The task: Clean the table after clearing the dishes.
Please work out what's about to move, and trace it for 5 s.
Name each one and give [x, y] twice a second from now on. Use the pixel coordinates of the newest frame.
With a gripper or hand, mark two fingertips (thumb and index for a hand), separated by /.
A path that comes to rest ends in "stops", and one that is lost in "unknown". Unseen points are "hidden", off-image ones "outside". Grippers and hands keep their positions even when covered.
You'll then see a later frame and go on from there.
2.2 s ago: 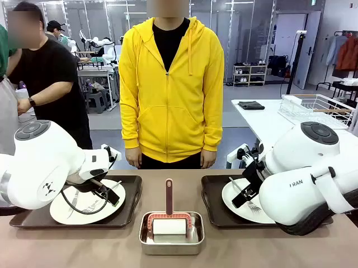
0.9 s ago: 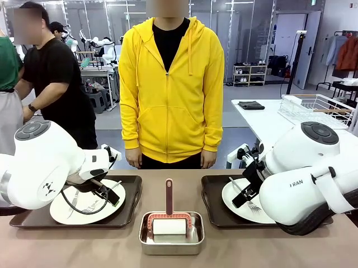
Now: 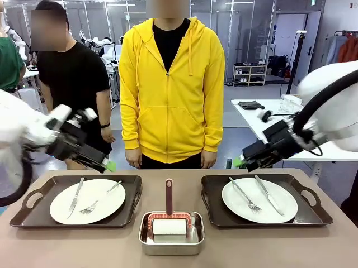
dark brown tray: [265, 201] [265, 201] [265, 201] [265, 201] [265, 201] [265, 201] [262, 199] [242, 183] [234, 153] [247, 130] [255, 121]
white plate: [260, 200] [260, 200] [260, 200] [260, 200] [260, 200] [260, 200] [257, 198] [239, 181] [234, 150] [246, 127] [252, 119]
silver fork: [246, 196] [246, 196] [246, 196] [246, 196] [246, 196] [246, 196] [243, 194] [226, 178] [223, 150] [240, 128] [249, 119]
silver knife: [269, 195] [269, 195] [269, 195] [269, 195] [269, 195] [269, 195] [266, 193] [246, 175] [235, 146] [244, 126] [250, 117]
hand on the left: [140, 164]/[138, 168] [140, 164]/[138, 168] [140, 164]/[138, 168] [145, 165]/[142, 169] [157, 166]/[154, 171] [183, 174]/[181, 182] [201, 185]/[197, 192] [190, 177]/[184, 180] [192, 155]/[188, 158] [222, 136]/[218, 140] [246, 126]/[242, 131]
hand on the right: [201, 165]/[204, 169] [201, 165]/[204, 169] [201, 165]/[204, 169] [207, 161]/[209, 165] [234, 155]/[238, 161] [280, 166]/[286, 173] [291, 178]/[298, 181] [263, 161]/[269, 161] [241, 132]/[247, 132] [237, 114]/[242, 113] [235, 108]/[239, 108]
robot's left gripper: [115, 170]/[106, 170] [43, 148]/[52, 161] outside outside outside stops
robot's right gripper: [248, 170]/[235, 165] [293, 160]/[295, 139] outside outside outside outside outside outside outside outside [292, 150]/[286, 136]

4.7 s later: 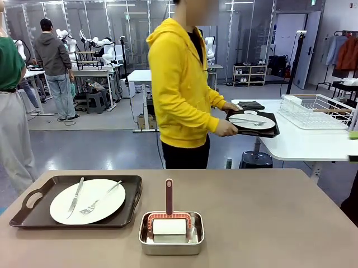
dark brown tray: [253, 123] [256, 119] [267, 119] stops
white plate: [252, 121] [253, 117] [265, 118] stops
silver fork: [248, 121] [250, 117] [264, 119] [267, 119] stops
silver knife: [249, 119] [251, 116] [266, 117] [268, 117] [268, 117] [268, 117] [268, 117] hidden hidden hidden hidden
hand on the left: [237, 130]/[233, 135] [252, 124]/[248, 128] outside [259, 125]/[256, 130] [265, 119]/[261, 123] [269, 115]/[265, 118] [269, 113]/[265, 116] outside outside outside outside
robot's right gripper: [345, 158]/[346, 135] [267, 152]/[257, 144] [222, 158]/[215, 166] [203, 165]/[200, 176] [206, 162]/[203, 173] [196, 163]/[196, 174] [181, 172]/[184, 182] [173, 182]/[175, 192] [172, 189]/[171, 200] [171, 199]/[171, 203] [170, 201]/[170, 202]

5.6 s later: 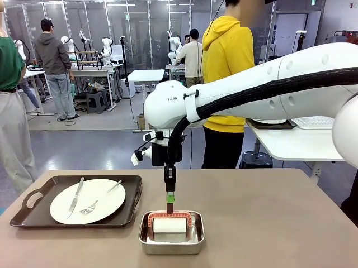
pink lint roller: [169, 215] [183, 182] [218, 185] [221, 188] [223, 190] [226, 196] [225, 204] [235, 205] [267, 205] [297, 205] [311, 205]
silver fork: [269, 119] [269, 119] hidden hidden hidden hidden [272, 82] [270, 83] [273, 80] [288, 82] [293, 92]
dark grey cloth: hidden [255, 89] hidden hidden hidden hidden [267, 80] [268, 84] [265, 79] [260, 76] hidden
hand on the left: outside [294, 85]/[293, 90] outside outside outside [267, 89]/[267, 92] [269, 83]/[270, 87] [267, 83]/[267, 87] [271, 82]/[272, 86] [288, 82]/[290, 85] [292, 92]/[293, 96]
hand on the right: outside [254, 88]/[258, 90] outside outside outside outside [263, 79]/[269, 78] [264, 81]/[270, 81] [260, 76]/[266, 77] [256, 75]/[262, 74] outside
robot's right gripper: [170, 200]/[170, 202] [188, 168]/[187, 170] [232, 168]/[228, 169] [230, 179]/[225, 179] [234, 181]/[229, 181] [238, 187]/[233, 185] [235, 195]/[230, 193] [245, 197]/[240, 195] [275, 194]/[269, 193] [310, 191]/[304, 191] [323, 192]/[317, 191]

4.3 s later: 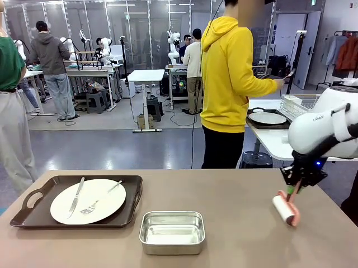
pink lint roller: [288, 205] [309, 205] [312, 205] [315, 205] [315, 205] [315, 205] [305, 179] [246, 167] [195, 177] [176, 194] [173, 210]
white plate: [267, 118] [267, 118] [267, 118] [267, 118] [255, 109] [260, 102] [266, 104] hidden [274, 105] [272, 103] hidden
silver fork: [284, 78] [293, 89] [293, 95] [293, 101] [293, 101] [293, 101] [293, 101] hidden [293, 101] [293, 101] hidden
dark grey cloth: [260, 76] hidden hidden [261, 92] [260, 92] [274, 94] [268, 95] hidden [271, 102] hidden hidden
hand on the left: [282, 80]/[284, 83] [297, 85]/[299, 89] [286, 102]/[284, 106] [274, 119]/[269, 123] [275, 114]/[277, 118] [268, 98]/[270, 103] [270, 102]/[269, 107] outside [274, 101]/[271, 106] [272, 99]/[270, 104] outside
hand on the right: [256, 75]/[262, 74] outside outside [260, 90]/[265, 90] outside [268, 95]/[274, 94] [263, 94]/[270, 94] outside outside outside outside
robot's right gripper: [297, 192]/[291, 191] [319, 192]/[313, 191] [328, 193]/[322, 191] [327, 192]/[321, 191] [327, 192]/[321, 190] [327, 192]/[321, 190] [314, 166]/[309, 166] [252, 144]/[250, 147] [188, 159]/[187, 163] [176, 177]/[175, 180] [174, 194]/[173, 197]

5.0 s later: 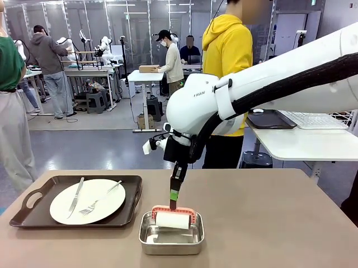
pink lint roller: [173, 210] [172, 218] stops
hand on the left: outside outside outside outside [252, 134]/[248, 140] [245, 132]/[242, 136] [237, 137]/[231, 140] [234, 137]/[227, 141] [210, 143]/[205, 147] [166, 153]/[163, 157] [147, 154]/[145, 158]
hand on the right: outside outside outside outside outside outside outside outside outside [213, 140]/[214, 145] [213, 151]/[214, 156]
robot's right gripper: [174, 194]/[173, 197] [173, 203]/[171, 207] [173, 197]/[170, 205] [174, 191]/[171, 204] [175, 191]/[171, 205] [175, 191]/[171, 205] [176, 186]/[171, 198] [217, 153]/[210, 147] [300, 170]/[299, 154] outside outside

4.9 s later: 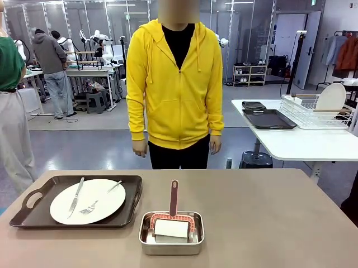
dark brown tray: [79, 202] [79, 202] [79, 202] [79, 202] [79, 202] [83, 198] [101, 187] [156, 161] [211, 135] [257, 115] [267, 118]
white plate: [88, 202] [88, 202] [88, 202] [88, 202] [88, 202] [92, 197] [107, 186] [159, 160] [211, 134] [254, 113] [262, 114]
silver fork: [99, 199] [99, 199] [99, 199] [99, 199] [99, 199] [103, 195] [117, 184] [166, 158] [215, 133] [255, 112] hidden
silver knife: [76, 198] [76, 198] [76, 198] [76, 198] [76, 198] [79, 194] [95, 184] [151, 160] [206, 135] [252, 115] [260, 116]
hand on the left: [145, 153]/[143, 157] [153, 157]/[150, 162] [160, 162]/[157, 166] [113, 163]/[110, 169] [65, 165]/[62, 171] [47, 169]/[41, 178] [62, 171]/[54, 182] [132, 152]/[128, 161] [203, 133]/[202, 140] [261, 117]/[262, 124] [273, 118]/[271, 124]
hand on the right: [211, 150]/[213, 155] [217, 158]/[219, 162] [223, 166]/[226, 170] [195, 168]/[199, 175] [167, 170]/[171, 181] [149, 173]/[155, 186] [147, 171]/[153, 184] [182, 145]/[188, 153] [217, 120]/[222, 122] [245, 100]/[249, 97] outside
robot's left gripper: outside outside outside outside outside outside outside outside outside [126, 136]/[117, 137] [149, 163]/[144, 155]

